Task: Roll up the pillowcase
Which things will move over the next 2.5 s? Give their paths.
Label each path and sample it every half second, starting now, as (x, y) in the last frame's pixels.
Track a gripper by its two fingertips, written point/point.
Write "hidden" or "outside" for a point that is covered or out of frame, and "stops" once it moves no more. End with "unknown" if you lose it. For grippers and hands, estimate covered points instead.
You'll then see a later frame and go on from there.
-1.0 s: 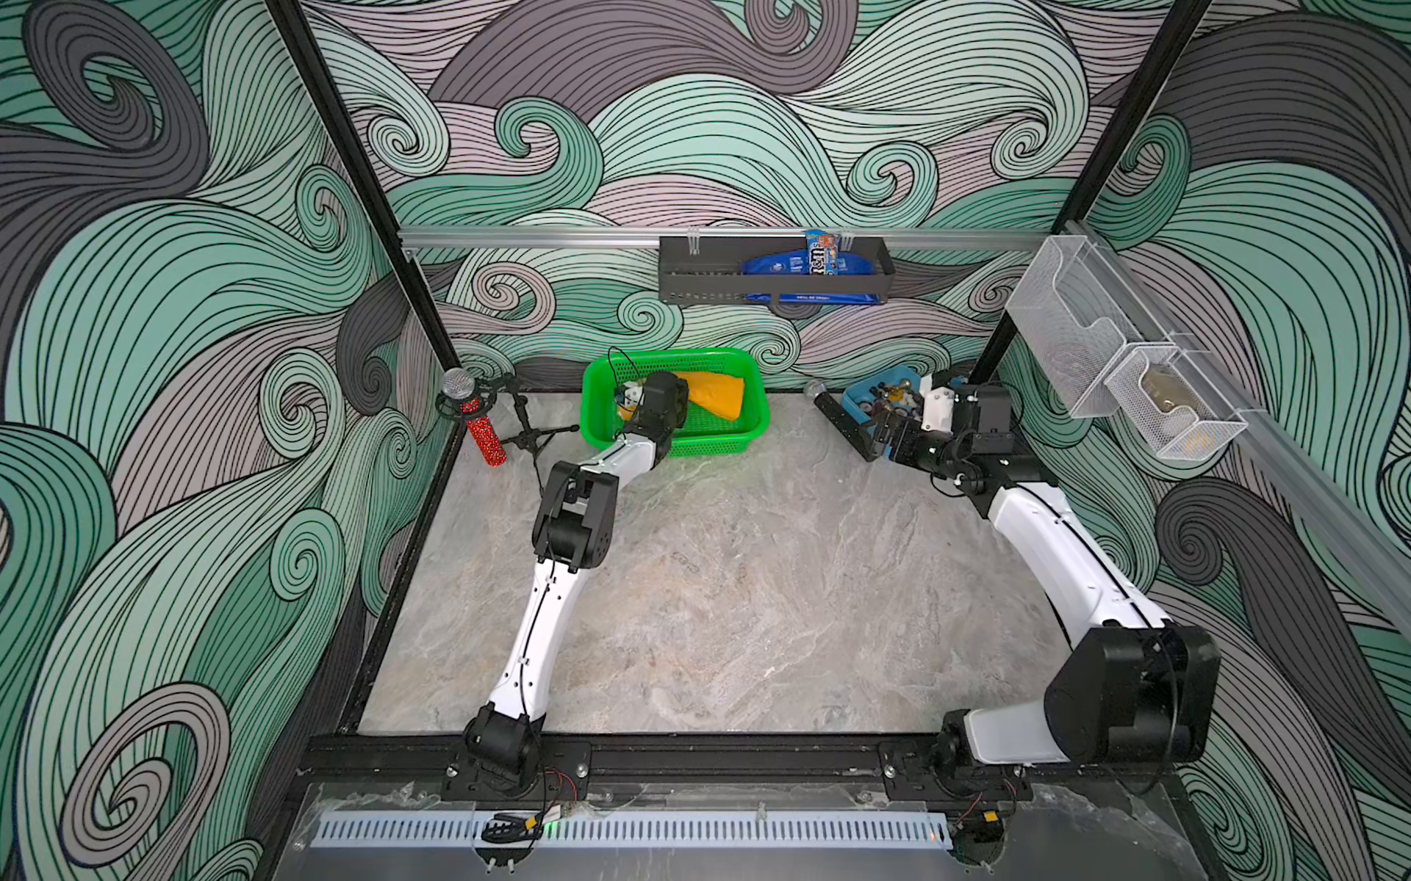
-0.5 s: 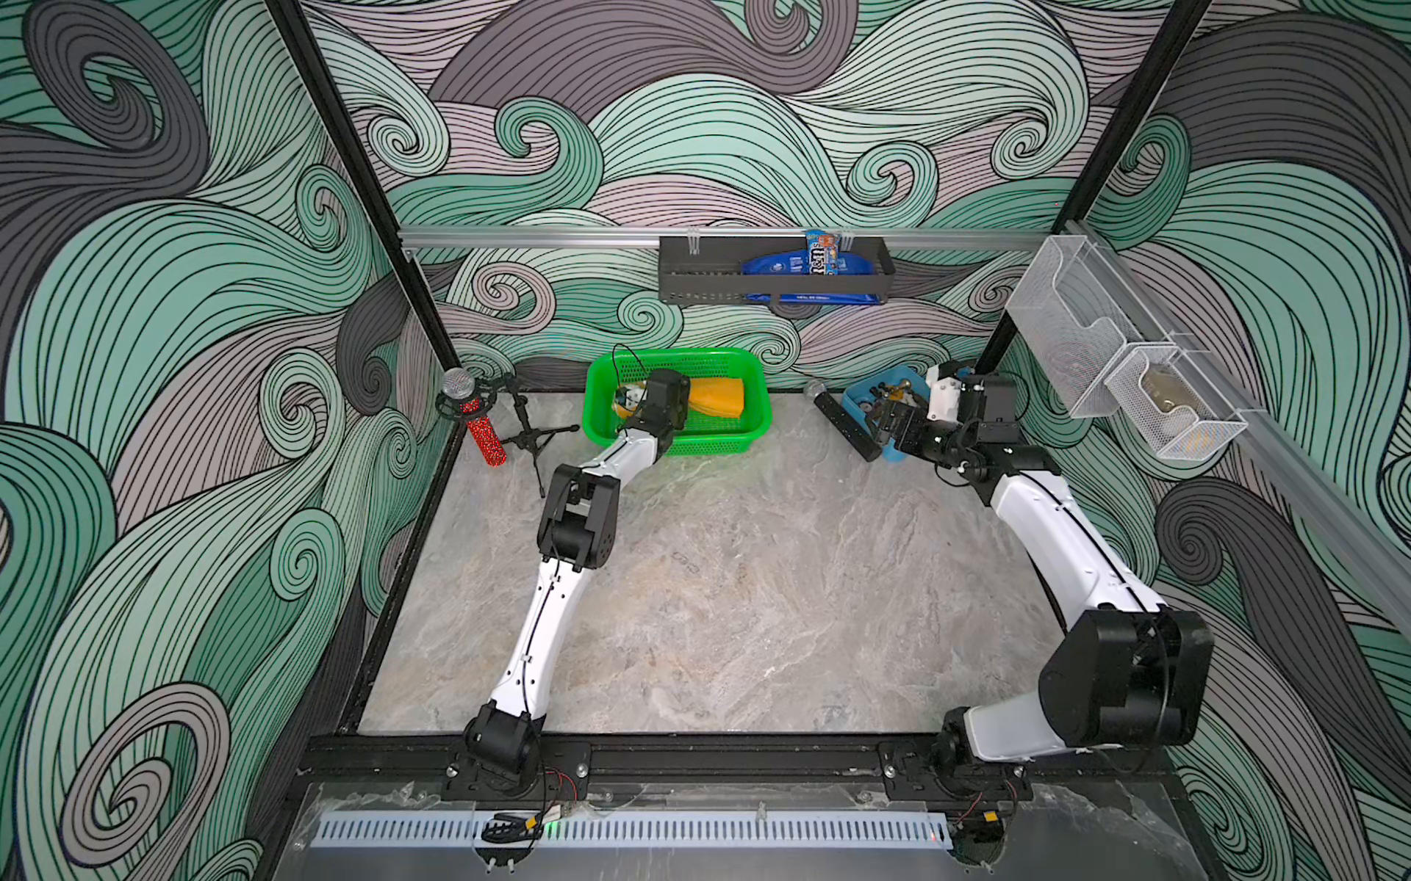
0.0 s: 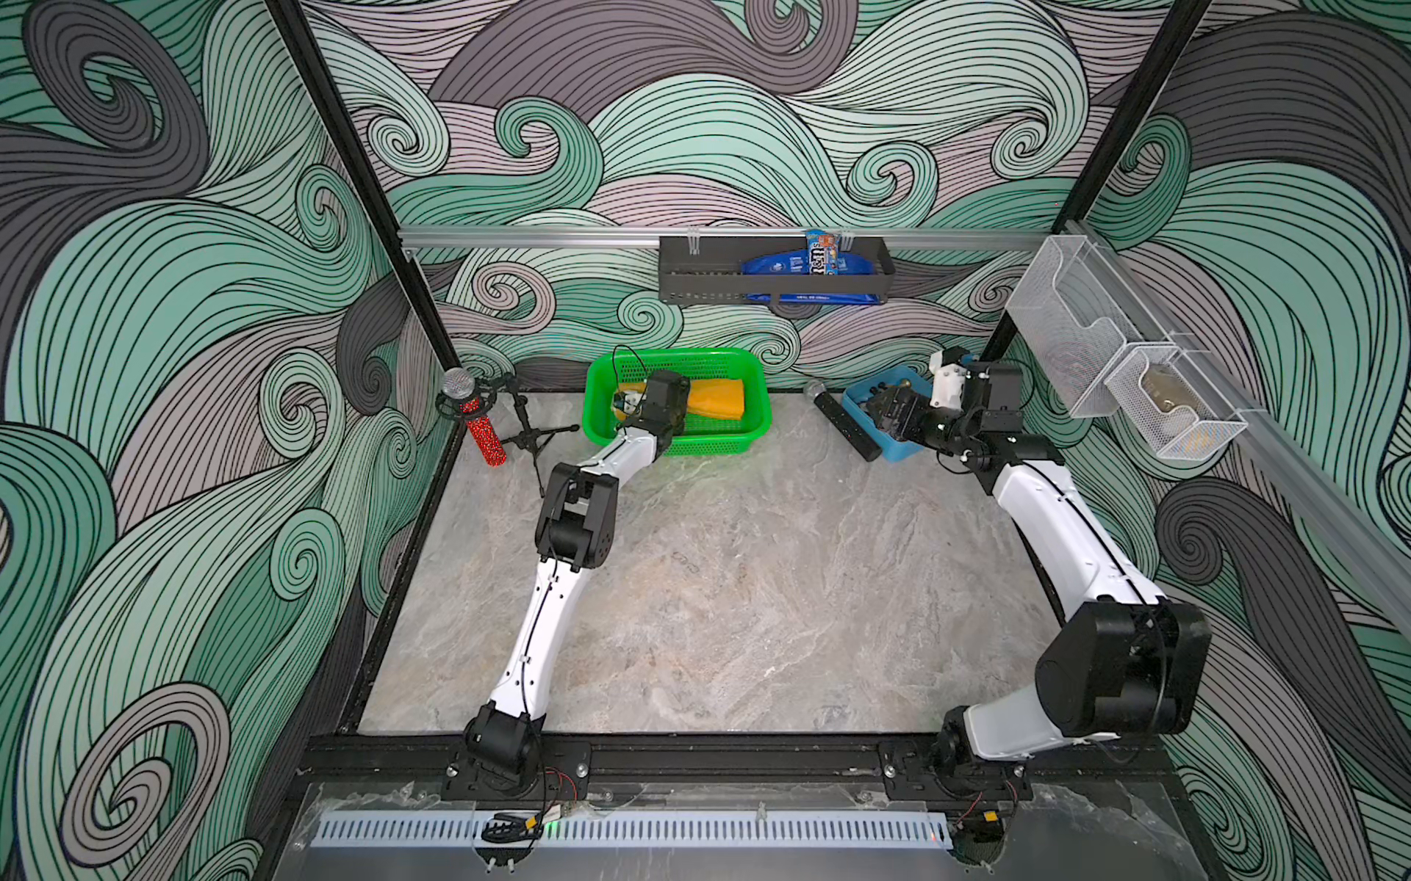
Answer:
left gripper: (670, 403)/(683, 399) (670, 392)/(683, 390) (675, 377)/(688, 377) (668, 399)/(681, 394) (668, 383)/(683, 381) (657, 368)/(677, 383)
right gripper: (869, 412)/(880, 392) (869, 412)/(880, 392) (869, 412)/(880, 392) (869, 412)/(880, 392) (869, 414)/(880, 394) (855, 454)/(864, 436)

